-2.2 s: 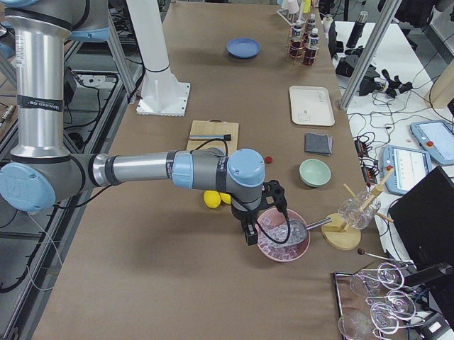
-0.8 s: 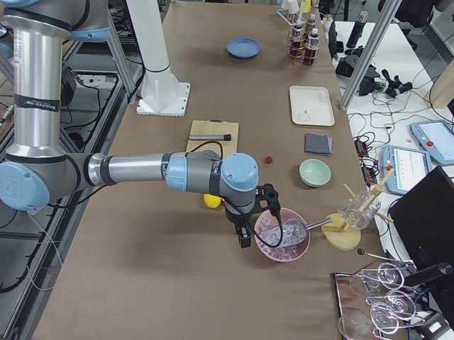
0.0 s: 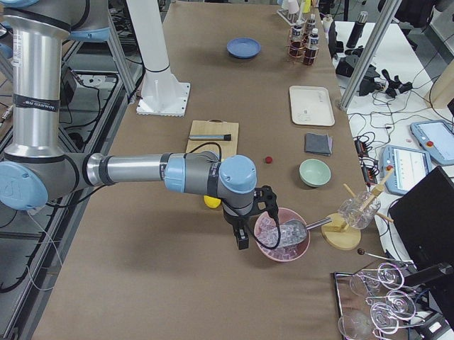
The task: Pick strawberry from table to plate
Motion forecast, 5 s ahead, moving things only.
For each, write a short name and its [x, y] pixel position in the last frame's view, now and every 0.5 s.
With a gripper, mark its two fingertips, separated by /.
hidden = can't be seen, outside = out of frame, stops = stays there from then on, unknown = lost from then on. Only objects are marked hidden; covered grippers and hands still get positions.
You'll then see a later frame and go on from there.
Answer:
robot's left gripper: outside/[245, 3] outside/[245, 2] outside/[245, 3] outside/[245, 3] outside/[244, 2] outside/[244, 2] [247, 0]/[244, 5] [248, 21]/[245, 26] [250, 35]/[247, 40] [249, 42]/[247, 46] [247, 44]/[247, 45]
robot's right gripper: [234, 218]/[241, 244] [234, 220]/[240, 246] [233, 222]/[239, 248] [232, 223]/[238, 249] [230, 223]/[235, 250] [228, 224]/[233, 251] stops

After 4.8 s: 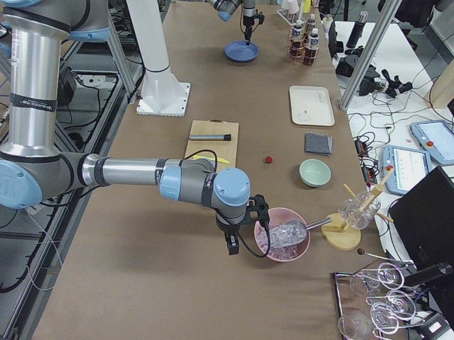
blue plate: [241, 51] [247, 50] [250, 58] [251, 68] [246, 80] [240, 92] [237, 97] [236, 99] stops
red strawberry: [268, 160] [268, 160] hidden hidden hidden [268, 160] [268, 160] [269, 153] [270, 139] [255, 124] [238, 109]
robot's left gripper: [248, 45]/[247, 46] [249, 42]/[249, 42] [253, 45]/[254, 45] [249, 63]/[249, 63] [241, 79]/[241, 79] [236, 86]/[237, 86] [234, 87]/[234, 88] [234, 86]/[235, 88] [240, 76]/[242, 80] [253, 53]/[253, 59] [256, 45]/[255, 50]
robot's right gripper: [226, 222]/[231, 248] [227, 220]/[232, 247] [241, 202]/[247, 227] [256, 171]/[260, 192] [262, 150]/[265, 167] [265, 147]/[269, 162] [266, 150]/[270, 163] [269, 156]/[270, 160] [271, 139]/[273, 144] [248, 109]/[248, 114] [233, 102]/[232, 106]

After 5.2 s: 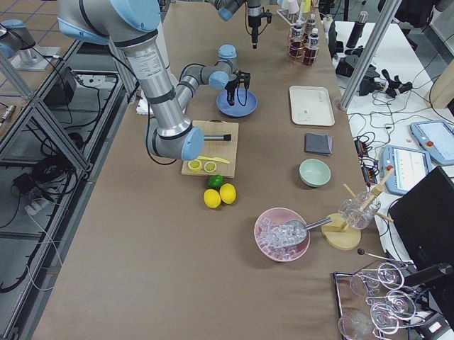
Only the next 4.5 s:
robot's left gripper: [256, 44]/[254, 50] [255, 44]/[254, 50] [255, 44]/[254, 50] [256, 40]/[255, 46] [259, 19]/[258, 24] [255, 8]/[252, 13] [253, 5]/[250, 11] outside/[249, 5] stops
robot's right gripper: [232, 102]/[232, 106] [233, 101]/[232, 105] [234, 98]/[233, 106] [252, 98]/[250, 111] [270, 155]/[275, 174] [265, 207]/[275, 230] [261, 214]/[271, 239] stops

